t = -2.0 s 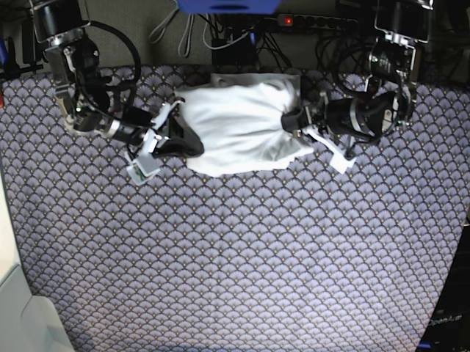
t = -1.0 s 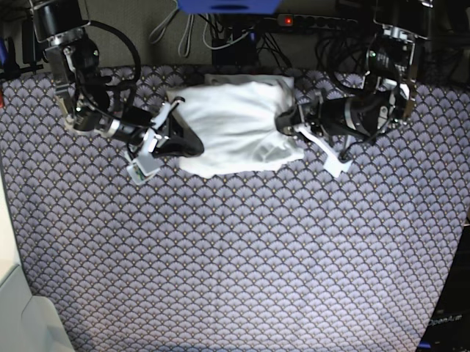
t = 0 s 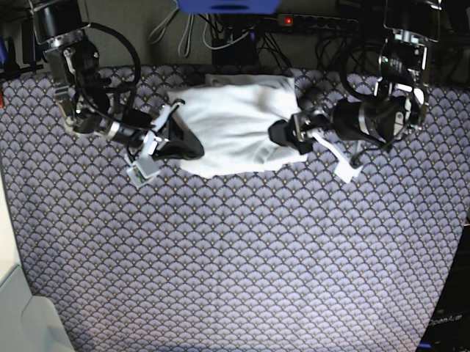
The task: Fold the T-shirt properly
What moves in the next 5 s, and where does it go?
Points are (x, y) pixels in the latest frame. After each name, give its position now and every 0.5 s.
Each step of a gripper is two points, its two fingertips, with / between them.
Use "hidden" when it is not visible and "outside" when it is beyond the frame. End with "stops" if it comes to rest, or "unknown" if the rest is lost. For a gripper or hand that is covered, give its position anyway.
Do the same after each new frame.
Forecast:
white T-shirt: (237, 125) (237, 125) (237, 125) (236, 126) (235, 130) (236, 139) (212, 146) (183, 151) (172, 154) (169, 157) (170, 161)
robot's left gripper: (301, 126)/(270, 134) (306, 125)/(275, 133) (296, 117)/(264, 124) (276, 117)/(244, 125) (267, 116)/(257, 120) (265, 130)/(259, 132) (240, 154)/(233, 152) (205, 181)/(198, 175) (179, 182)/(176, 175) (176, 185)/(174, 177) (181, 219)/(175, 177)
robot's right gripper: (202, 153)/(201, 154) (202, 153)/(201, 154) (202, 153)/(201, 154) (202, 153)/(201, 154) (202, 153)/(201, 153) (198, 153)/(198, 154) (132, 173)/(131, 174) (66, 176)/(65, 176) (46, 172)/(45, 172) (44, 165)/(43, 165) (44, 165)/(44, 165)

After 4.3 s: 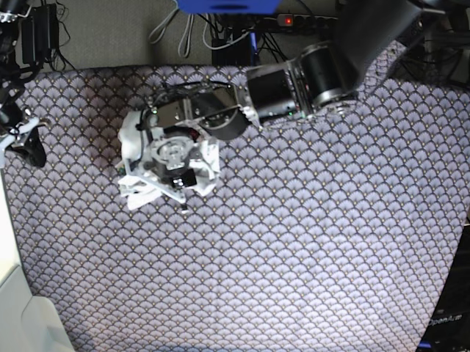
white T-shirt: (169, 155) (170, 159) (170, 163) (171, 166) stops
robot's left gripper: (176, 184)/(175, 177) (182, 205)/(174, 171) (189, 252)/(167, 211) (297, 225)/(249, 207) (344, 162)/(295, 164) (341, 135)/(293, 136) (340, 122)/(292, 122) (338, 113)/(290, 114) (338, 105)/(290, 106) (338, 94)/(291, 93) (342, 89)/(294, 89)
robot's right gripper: (44, 165)/(43, 165) (44, 165)/(43, 165) (44, 166)/(43, 166) (76, 176)/(76, 176) (141, 179)/(141, 179) (168, 182)/(167, 182) (160, 183)/(159, 183) (177, 183)/(176, 184) (185, 179)/(184, 180) (141, 165)/(140, 166) (129, 157)/(128, 158)

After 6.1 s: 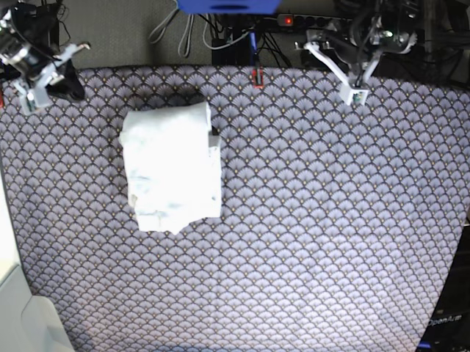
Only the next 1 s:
robot's left gripper: (324, 64)/(302, 62) (326, 26)/(316, 26) outside
robot's right gripper: (82, 99)/(82, 99) (72, 18)/(72, 18) outside

